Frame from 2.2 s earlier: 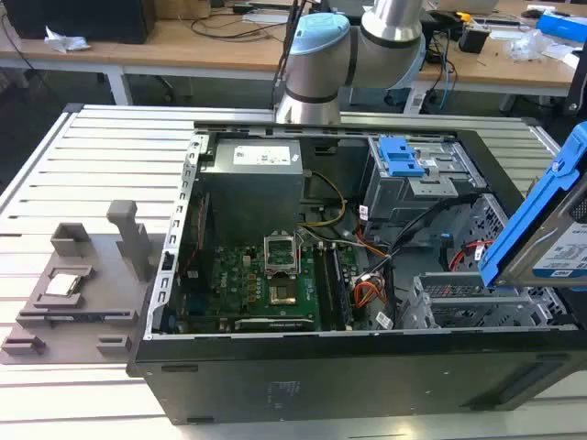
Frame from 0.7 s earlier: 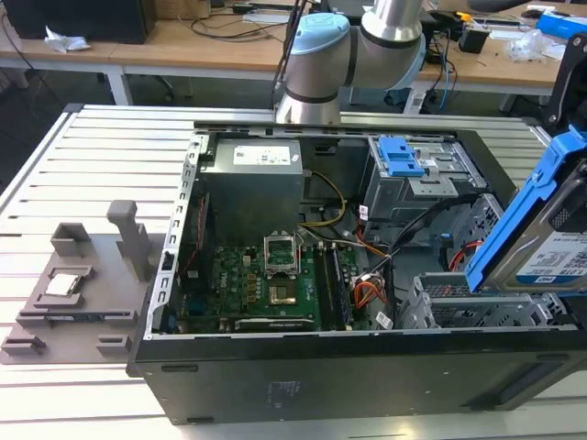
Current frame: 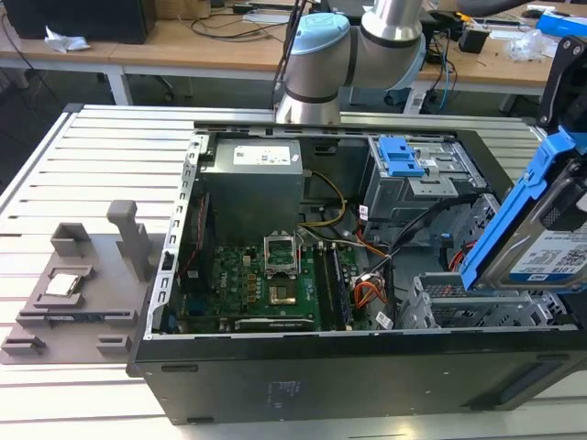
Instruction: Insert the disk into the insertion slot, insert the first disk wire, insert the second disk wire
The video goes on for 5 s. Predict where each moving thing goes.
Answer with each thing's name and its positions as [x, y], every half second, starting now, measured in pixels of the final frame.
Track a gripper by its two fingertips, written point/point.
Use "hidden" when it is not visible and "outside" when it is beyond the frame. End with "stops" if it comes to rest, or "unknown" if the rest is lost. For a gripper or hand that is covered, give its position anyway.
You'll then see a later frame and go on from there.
hard disk in blue caddy: [559, 218] [553, 213] [549, 213] [546, 215] [542, 218] [538, 220] [534, 223] [524, 224] [519, 225] [513, 231] [508, 239]
gripper: [540, 192]/[559, 217] [533, 183]/[551, 207] [528, 188]/[545, 211] [524, 192]/[541, 216] [521, 194]/[538, 218] [518, 198]/[534, 222] [510, 201]/[525, 225] [497, 203]/[511, 226] [490, 205]/[504, 227] [487, 208]/[500, 231] [481, 218]/[493, 240]

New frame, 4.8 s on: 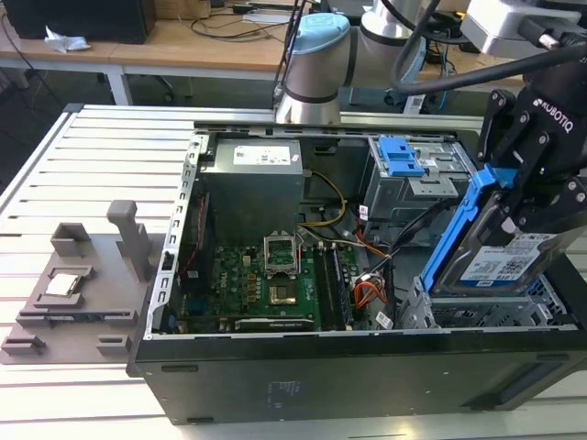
hard disk in blue caddy: [510, 236] [505, 243] [500, 251] [496, 257] [490, 267] [472, 294] [465, 304] stops
gripper: [483, 214]/[495, 236] [478, 222]/[490, 244] [474, 229]/[485, 251] [469, 236]/[480, 258] [466, 241]/[477, 263] [466, 241]/[477, 263] [465, 238]/[478, 266] [468, 247]/[474, 258] [471, 252]/[471, 253] [471, 252]/[471, 253] [481, 250]/[481, 251]

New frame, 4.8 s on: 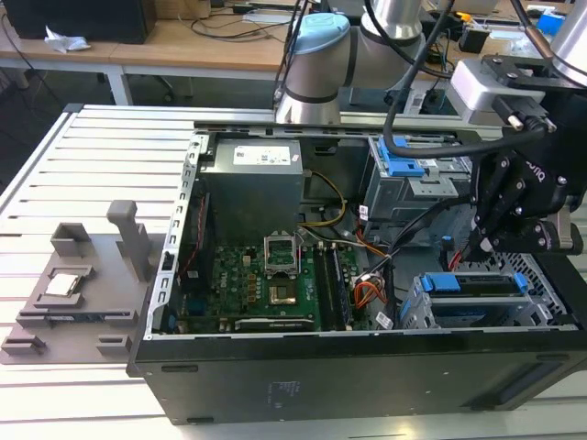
gripper: [476, 251]/[476, 252] [486, 251]/[486, 251] [486, 256]/[487, 257] [486, 256]/[487, 257] [487, 256]/[487, 257] [484, 251]/[490, 262] [481, 243]/[492, 264] [482, 234]/[493, 254] [486, 223]/[496, 242] [504, 224]/[515, 242] [506, 227]/[519, 245]

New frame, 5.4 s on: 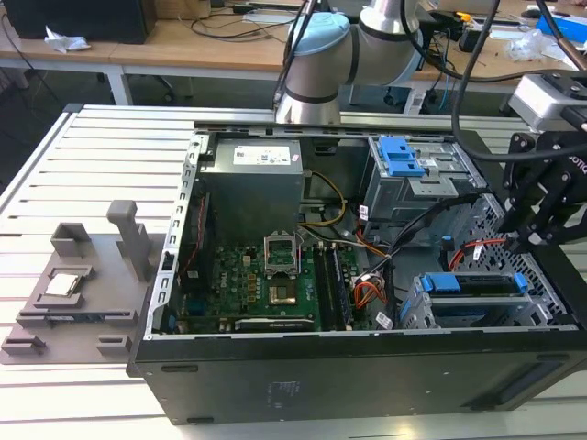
red disk power wire: [474, 249] [474, 249] [474, 249] [474, 249] [474, 249] [472, 255] [471, 259] stops
gripper: [508, 227]/[521, 245] [509, 231]/[523, 249] [511, 233]/[523, 248] [515, 239]/[519, 244] [514, 238]/[518, 243] [500, 248]/[503, 253] [500, 264]/[503, 269] [497, 263]/[500, 269] stops

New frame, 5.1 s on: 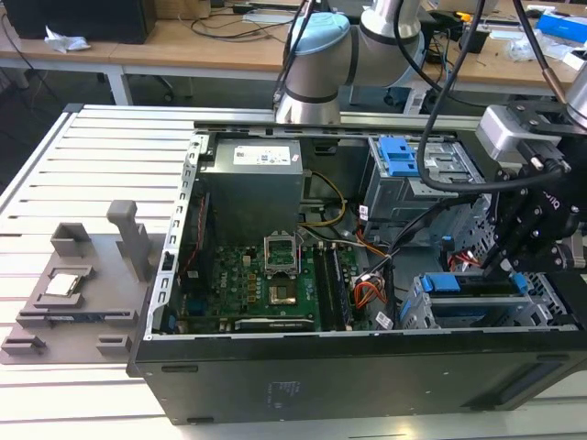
gripper: [494, 265]/[496, 270] [493, 266]/[496, 271] [492, 267]/[495, 272] [494, 265]/[496, 270] [493, 262]/[496, 267] [494, 265]/[497, 271] [494, 267]/[497, 272] [496, 267]/[498, 273] [495, 269]/[497, 274] [493, 266]/[499, 277] [502, 254]/[508, 265]

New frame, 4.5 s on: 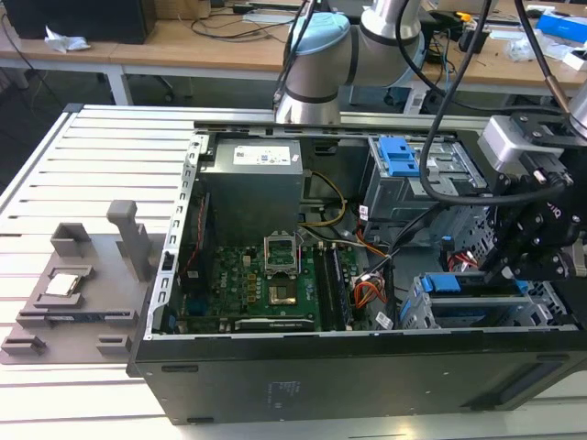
gripper: [493, 266]/[499, 277] [502, 254]/[508, 265] [514, 242]/[515, 243] [515, 241]/[516, 242] [514, 238]/[517, 244] [489, 240]/[494, 251] [463, 235]/[467, 245] [451, 234]/[455, 244] [450, 237]/[454, 247] [449, 241]/[454, 251] [444, 238]/[448, 247]

